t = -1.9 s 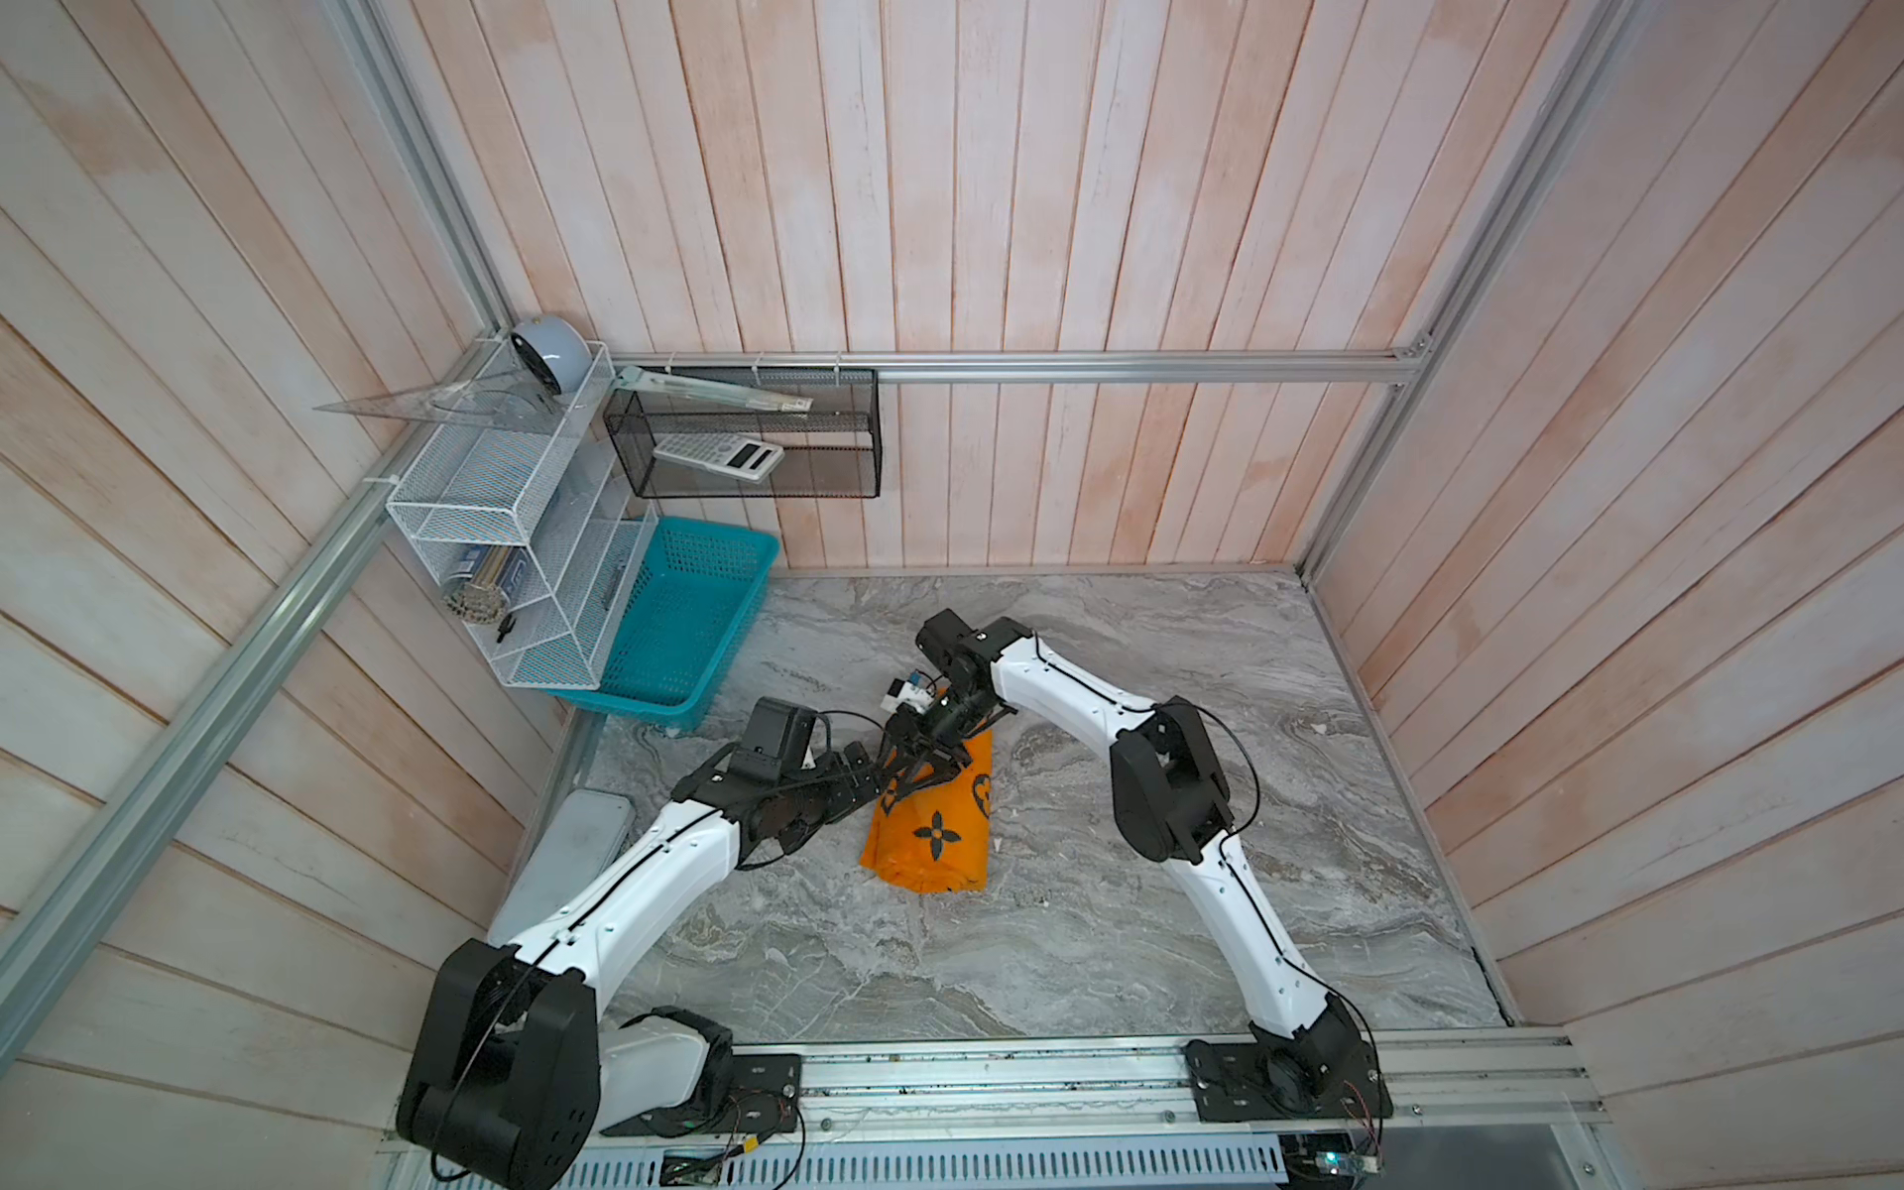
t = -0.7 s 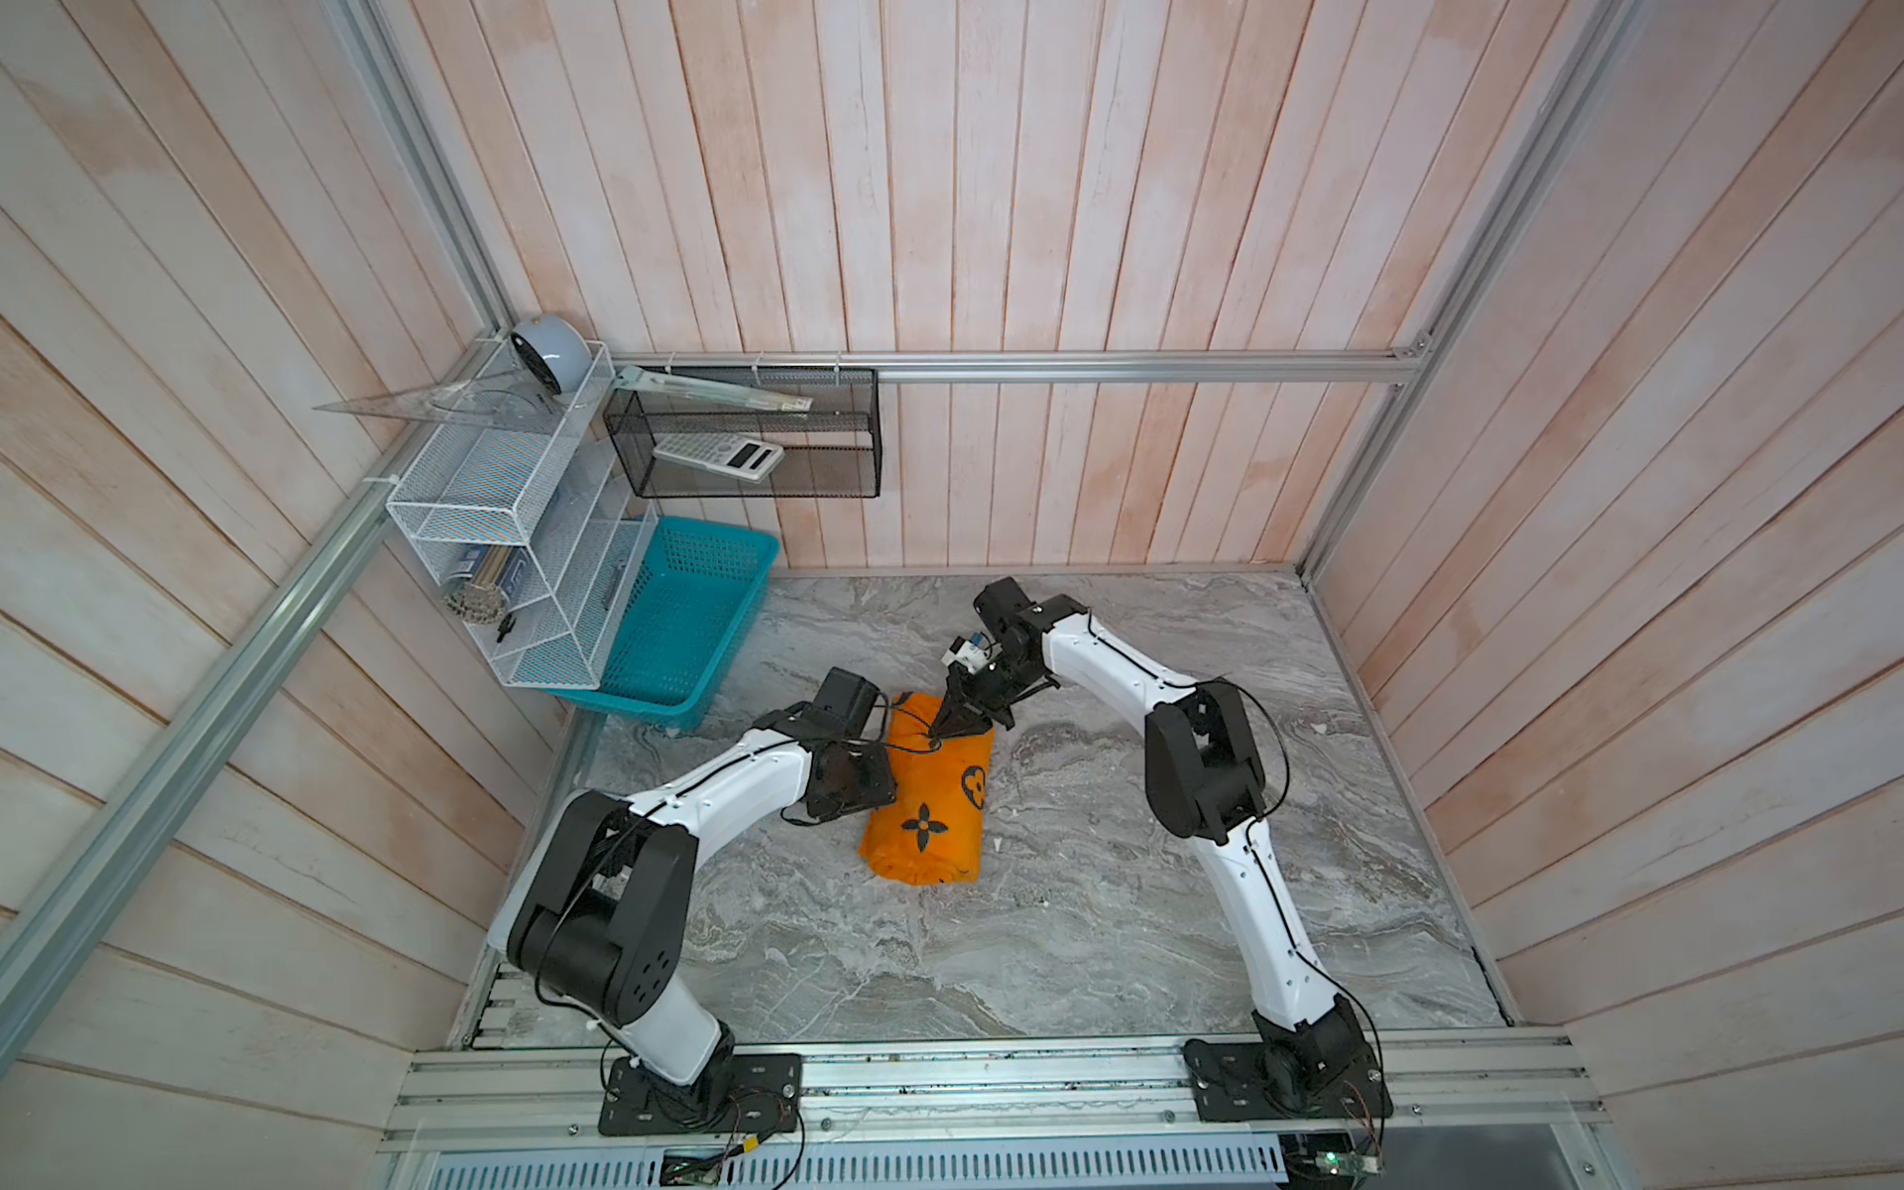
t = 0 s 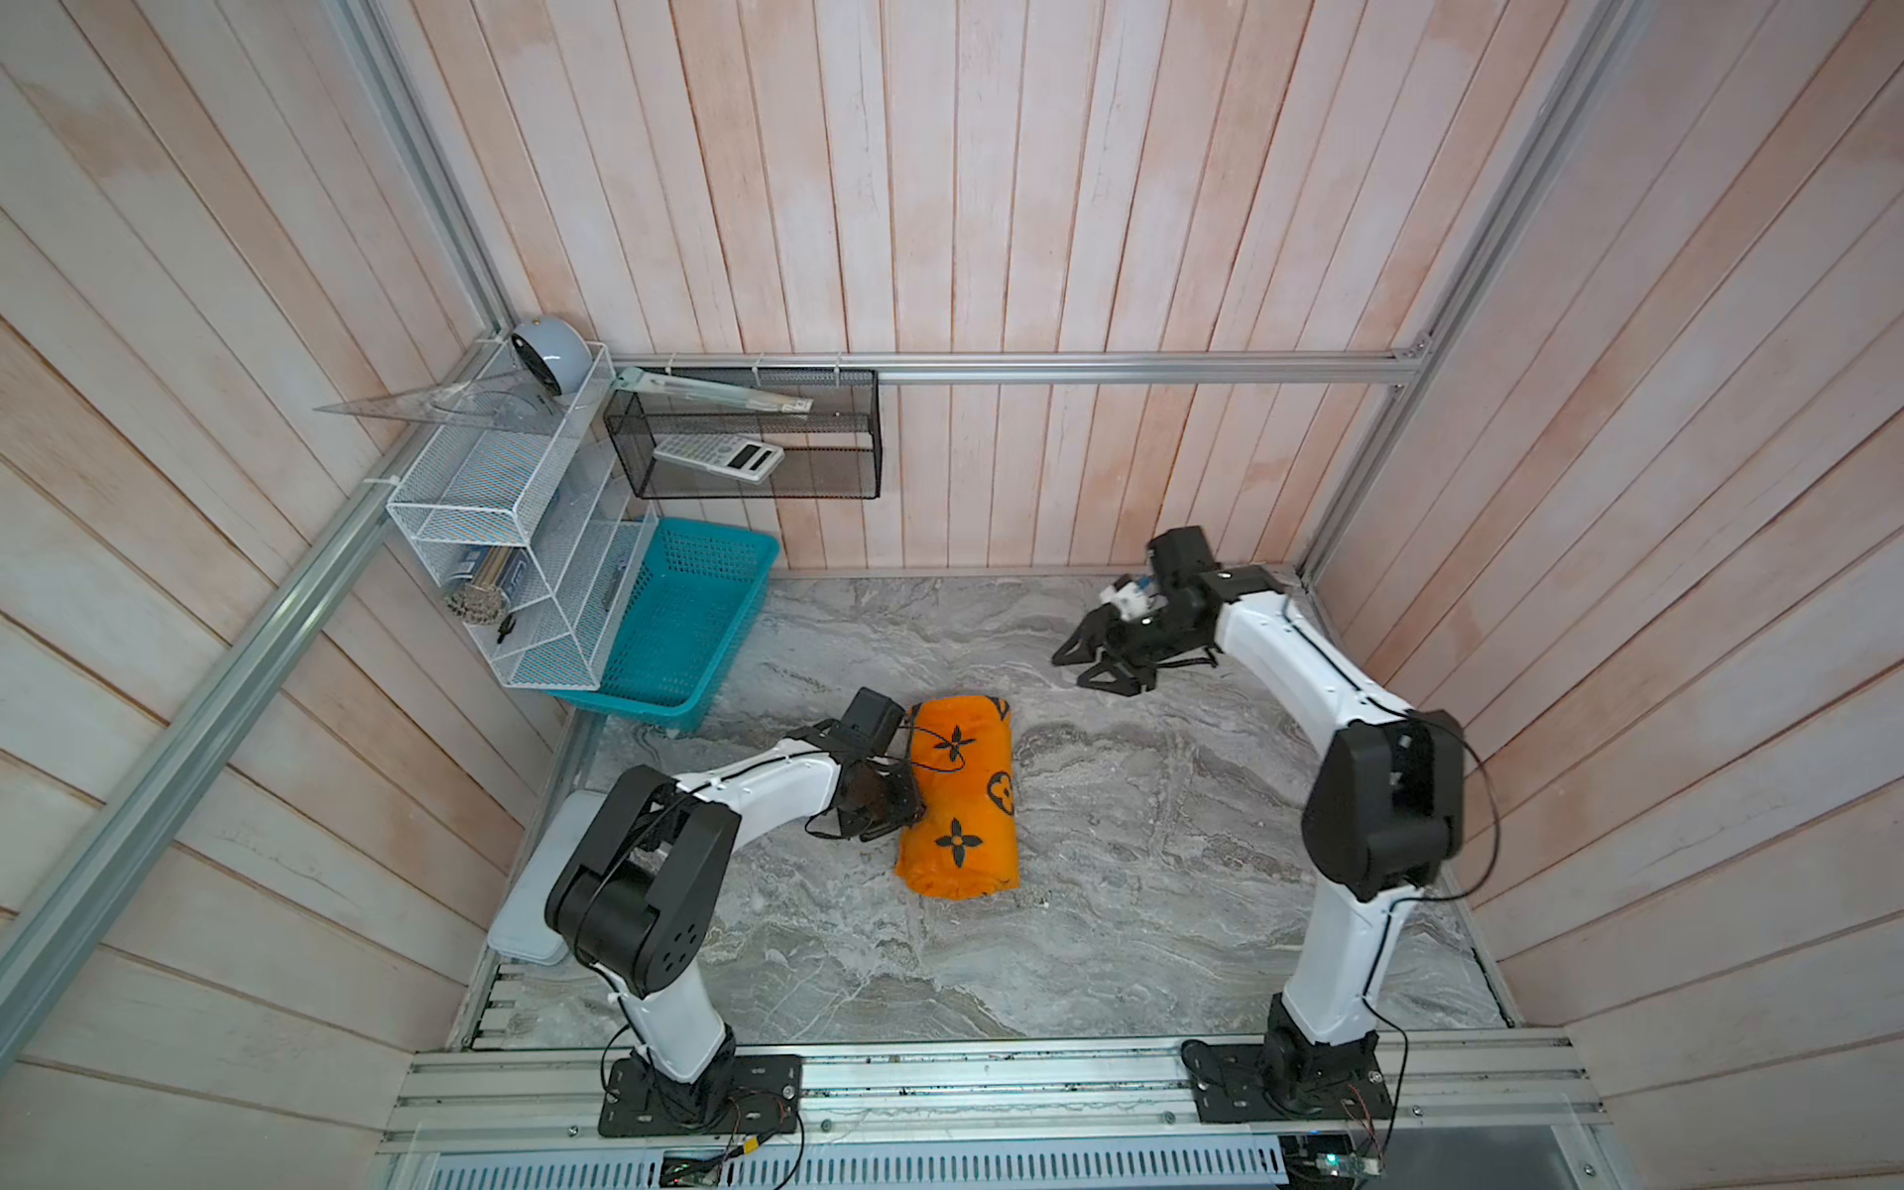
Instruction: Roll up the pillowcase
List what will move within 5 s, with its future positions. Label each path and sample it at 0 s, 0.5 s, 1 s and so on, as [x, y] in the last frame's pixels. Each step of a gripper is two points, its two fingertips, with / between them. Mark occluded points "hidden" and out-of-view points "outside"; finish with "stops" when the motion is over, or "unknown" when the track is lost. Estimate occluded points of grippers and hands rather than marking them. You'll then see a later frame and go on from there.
orange patterned pillowcase: [958, 794] [1006, 794] stops
teal plastic basket: [672, 622] [672, 622] [672, 622] [672, 622] [672, 622] [690, 632] [781, 680] stops
robot's left gripper: [898, 826]/[921, 817] [928, 824]/[962, 811] [806, 690]/[874, 670] [701, 640]/[768, 644] [696, 666]/[752, 672] [745, 679]/[754, 680] [882, 733]/[892, 734] [863, 711]/[919, 708] [928, 773]/[1003, 764] [946, 793]/[1016, 778] [945, 805]/[1011, 790]
robot's right gripper: [1052, 661]/[1076, 682] [1106, 723]/[1132, 746] [1030, 721]/[1059, 733] [1011, 735]/[1039, 746] [1012, 742]/[1038, 751] [1016, 743]/[1040, 751] [1038, 733]/[1062, 742] [1046, 741]/[1074, 750] [1111, 762]/[1145, 778] [1134, 763]/[1170, 781] [1135, 751]/[1170, 769]

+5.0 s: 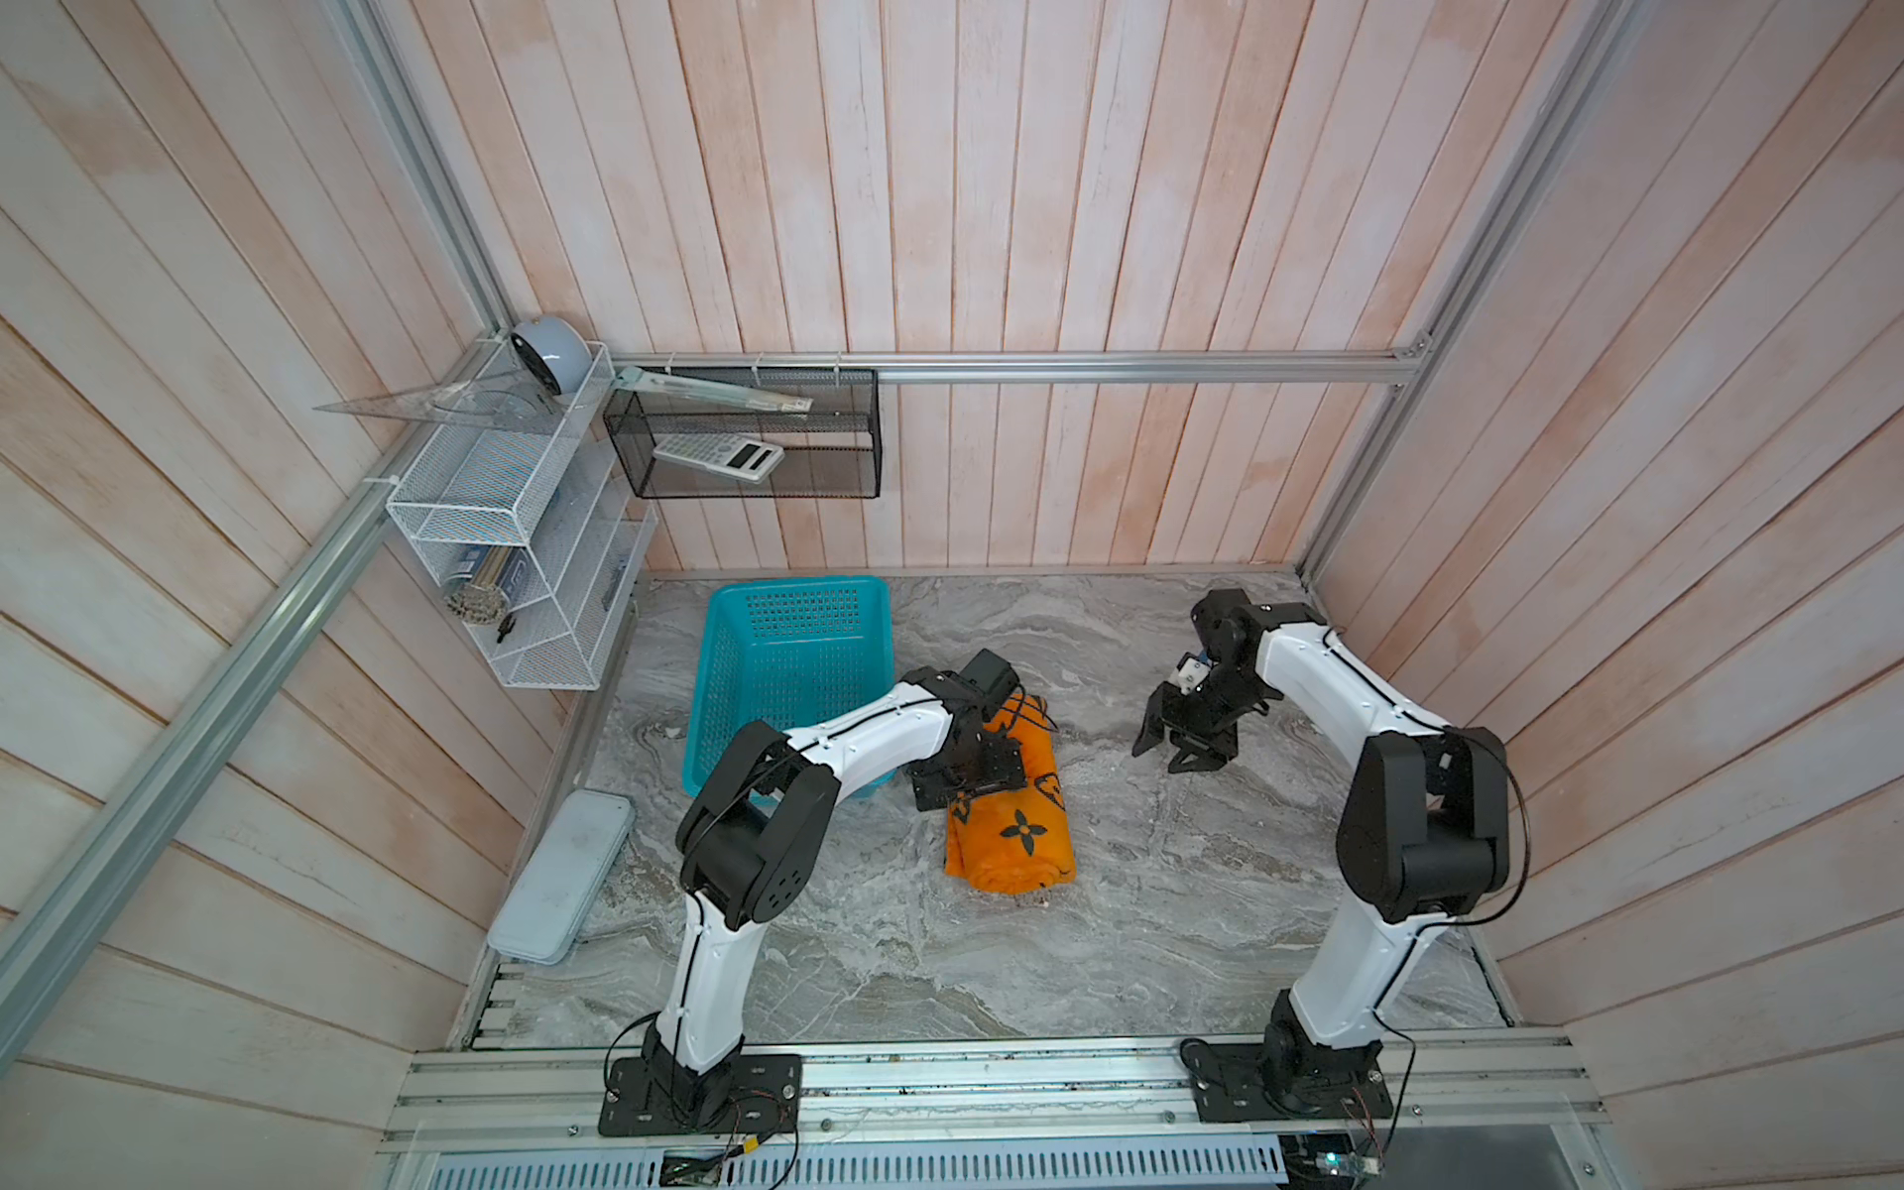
orange patterned pillowcase: [1006, 791] [1009, 794] [1009, 790] [1015, 775] [1025, 750] [970, 695] [836, 638] [831, 687] [928, 673] [986, 678] [989, 683]
teal plastic basket: [791, 687] [791, 687] [791, 687] [791, 687] [791, 687] [791, 687] [791, 687] [794, 690] [903, 662] [971, 664] [975, 670]
robot's left gripper: [945, 805]/[1011, 790] [987, 802]/[998, 800] [992, 797]/[1004, 795] [1005, 768]/[1018, 766] [1009, 743]/[1022, 741] [954, 685]/[966, 682] [817, 627]/[830, 623] [811, 693]/[823, 691] [903, 686]/[912, 682] [986, 692]/[995, 688] [934, 705]/[989, 687]

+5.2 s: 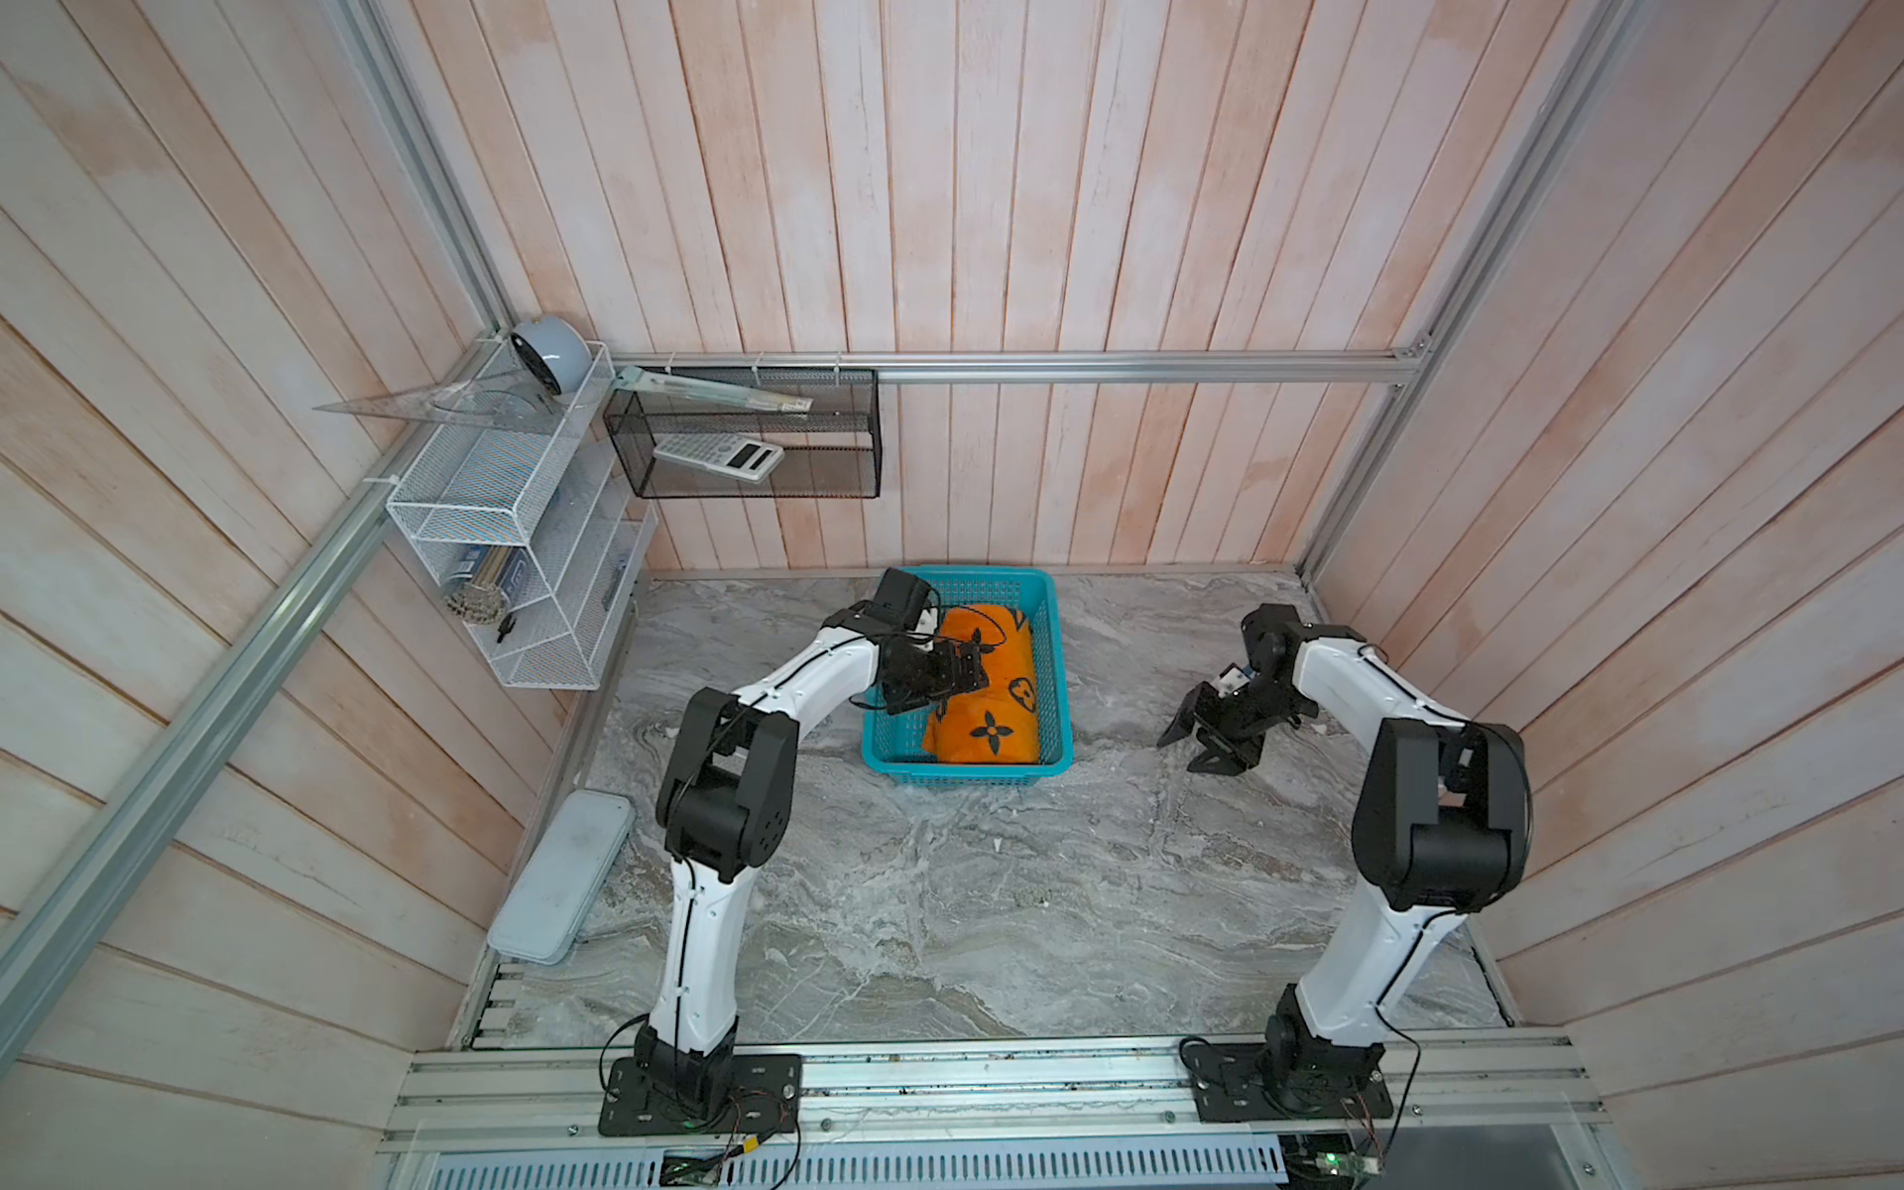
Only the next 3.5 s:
robot's left gripper: [930, 699]/[987, 682] [899, 695]/[962, 679] [741, 627]/[823, 603] [616, 676]/[692, 629] [638, 684]/[711, 646] [611, 704]/[682, 667] [640, 765]/[710, 733] [662, 740]/[733, 715]
robot's right gripper: [1160, 743]/[1189, 768] [1162, 730]/[1203, 763] [1220, 708]/[1274, 737] [1252, 690]/[1323, 729] [1230, 624]/[1292, 651] [1251, 597]/[1301, 623] [1232, 652]/[1285, 672] [1212, 733]/[1269, 749]

